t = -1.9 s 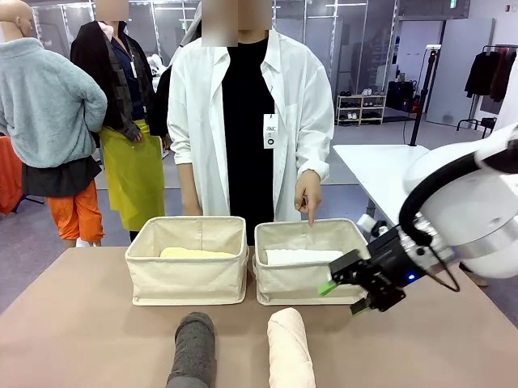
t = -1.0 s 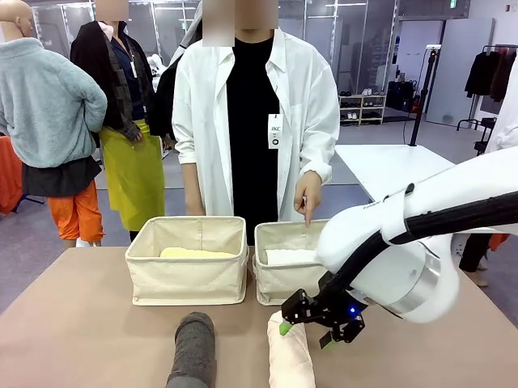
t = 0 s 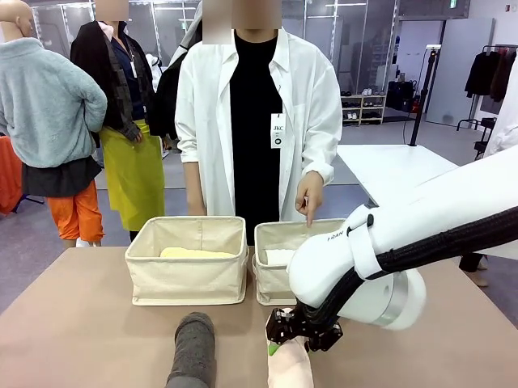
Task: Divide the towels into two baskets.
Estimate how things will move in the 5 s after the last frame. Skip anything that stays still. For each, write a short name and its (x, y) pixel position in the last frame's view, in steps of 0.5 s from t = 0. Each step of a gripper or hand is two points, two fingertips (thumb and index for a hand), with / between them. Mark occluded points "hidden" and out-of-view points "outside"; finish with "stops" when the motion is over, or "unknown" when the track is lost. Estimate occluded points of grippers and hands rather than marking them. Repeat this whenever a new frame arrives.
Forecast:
rolled pale pink towel: (289, 354) (288, 355) (313, 335) (317, 306) (321, 286) (323, 271) (324, 234) (313, 236) (309, 239) (308, 241) (307, 247)
hand on the right: (300, 209)/(309, 227) (301, 209)/(310, 227) (300, 209)/(310, 227) (300, 209)/(310, 227) (300, 209)/(310, 227) (300, 209)/(310, 227) (300, 209)/(310, 227) (300, 209)/(309, 227) (302, 220)/(308, 235) (304, 237)/(309, 250) (305, 242)/(309, 255)
robot's right gripper: (290, 359)/(279, 357) (291, 352)/(276, 349) (307, 328)/(293, 329) (310, 285)/(304, 296) (307, 285)/(305, 298) (312, 262)/(312, 274) (314, 230)/(317, 240) (301, 232)/(305, 243) (299, 226)/(303, 246) (298, 216)/(301, 240) (304, 219)/(305, 245)

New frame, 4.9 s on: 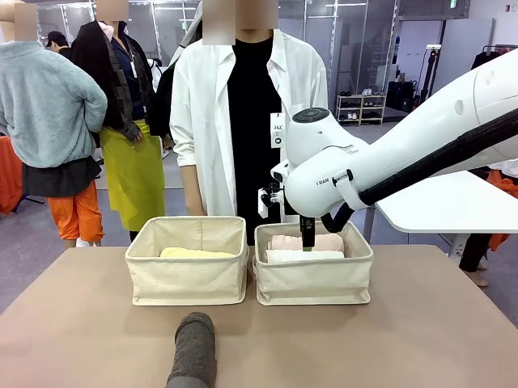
hand on the left: (205, 230)/(201, 244) (205, 230)/(201, 243) (205, 230)/(201, 244) (205, 230)/(201, 244) (206, 230)/(202, 244) (209, 229)/(205, 243) (213, 226)/(209, 240) (219, 220)/(214, 233) (213, 204)/(206, 215) (207, 207)/(196, 225) (204, 206)/(194, 225)
hand on the right: (305, 242)/(309, 255) (305, 242)/(309, 255) (305, 242)/(309, 255) (305, 242)/(309, 255) (306, 242)/(310, 255) (307, 242)/(311, 255) (313, 243)/(317, 256) (323, 245)/(327, 258) (333, 246)/(337, 259) (333, 245)/(336, 258) (325, 245)/(329, 258)
robot's right gripper: (305, 222)/(306, 247) (301, 216)/(302, 241) (301, 216)/(302, 241) (330, 207)/(325, 231) (377, 229)/(364, 243) (418, 233)/(418, 225) (502, 278)/outside outside outside stops

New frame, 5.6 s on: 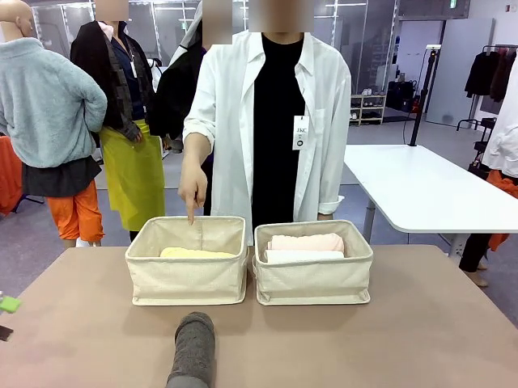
rolled dark gray towel: (193, 357) (193, 357) (193, 357) (192, 357) (191, 357) (194, 357) (193, 355) (172, 336) (128, 301) (96, 294) (102, 281)
hand on the left: (200, 205)/(191, 225) (193, 209)/(186, 230) (191, 211)/(185, 231) (190, 212)/(184, 232) (188, 212)/(181, 232) stops
hand on the right: (316, 246)/(321, 259) (308, 244)/(312, 257) stops
robot's left gripper: (14, 311)/(6, 337) (70, 295)/(47, 322) (143, 292)/(113, 315) (208, 320)/(174, 338) (219, 337)/(181, 350) (222, 361)/(189, 369) (220, 359)/(195, 365) (206, 345)/(190, 349) (150, 303)/(140, 299) (116, 305)/(114, 293) (115, 300)/(114, 288)

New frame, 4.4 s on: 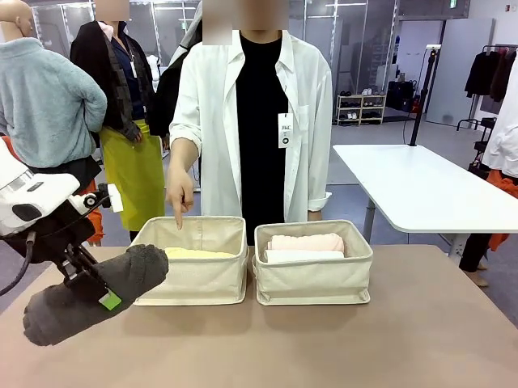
rolled dark gray towel: (96, 294) (96, 293) (132, 243) (175, 209) (187, 226) (181, 239) (182, 239) (183, 239) (185, 240) stops
hand on the left: (186, 210)/(180, 230) (186, 210)/(180, 230) (187, 210)/(181, 229) (189, 209)/(182, 229) (192, 208)/(185, 227) (196, 200)/(189, 217) (201, 209)/(196, 225) (207, 218)/(202, 233) (207, 224)/(202, 239) (202, 226)/(197, 240) (200, 226)/(196, 240)
hand on the right: (308, 243)/(312, 256) (307, 243)/(311, 256) (307, 243)/(311, 256) (306, 242)/(310, 255) (304, 242)/(308, 255) (301, 242)/(305, 255) (299, 242)/(303, 255) (297, 241)/(301, 254) (295, 241)/(299, 254) (294, 241)/(298, 254) (291, 242)/(295, 254)
robot's left gripper: (116, 306)/(113, 295) (115, 306)/(113, 295) (143, 251)/(144, 238) (182, 221)/(183, 211) (193, 238)/(194, 229) (184, 252)/(186, 233) (185, 249)/(187, 227) (186, 249)/(189, 228) (186, 249)/(189, 227) (165, 220)/(169, 204) (88, 200)/(95, 202)

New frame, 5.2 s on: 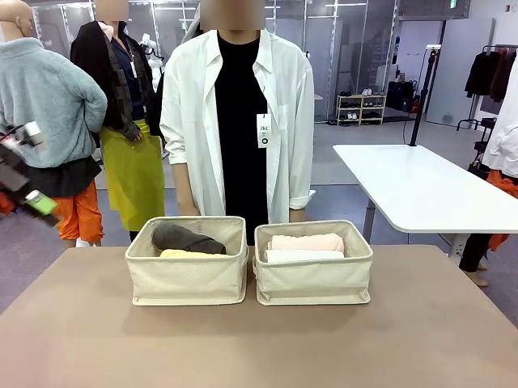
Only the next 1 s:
robot's left gripper: (55, 211)/(62, 221) (2, 252)/(12, 276) outside/(10, 295)

